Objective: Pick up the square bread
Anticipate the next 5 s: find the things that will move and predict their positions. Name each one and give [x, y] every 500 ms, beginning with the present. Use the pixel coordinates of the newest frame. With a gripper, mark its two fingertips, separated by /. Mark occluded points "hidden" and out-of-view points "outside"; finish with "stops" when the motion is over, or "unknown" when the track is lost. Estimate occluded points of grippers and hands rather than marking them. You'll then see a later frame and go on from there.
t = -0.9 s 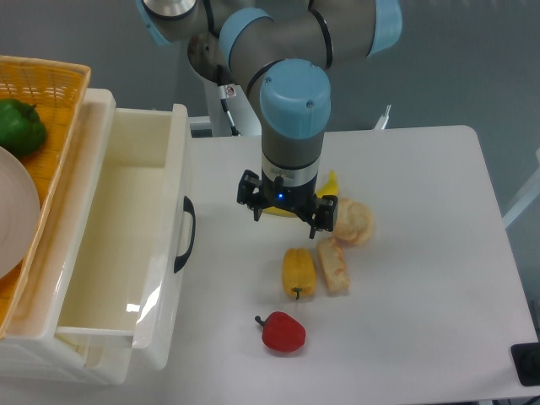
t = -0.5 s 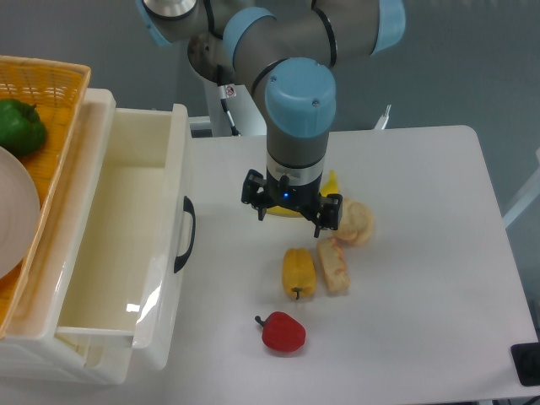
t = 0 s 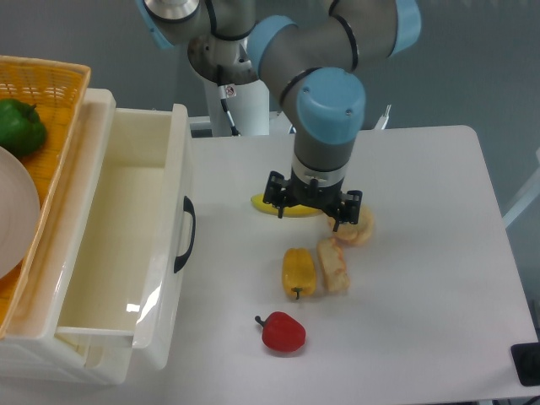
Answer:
gripper: [333, 225]/[284, 212] [347, 233]/[299, 225] [360, 246]/[314, 240] [376, 258]/[332, 253] [373, 260]/[329, 256] [371, 262]/[327, 257] [366, 264]/[323, 259] [359, 267]/[316, 263] [358, 269]/[314, 265] [356, 268]/[314, 264] [351, 268]/[320, 265]

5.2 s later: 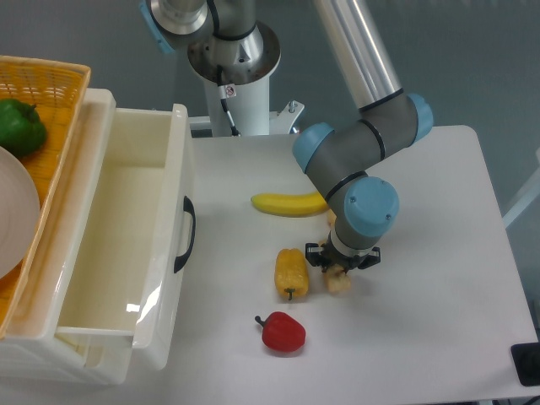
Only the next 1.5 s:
gripper: [350, 267]/[325, 265] [348, 268]/[333, 267] [354, 268]/[338, 267] [336, 268]/[319, 266]

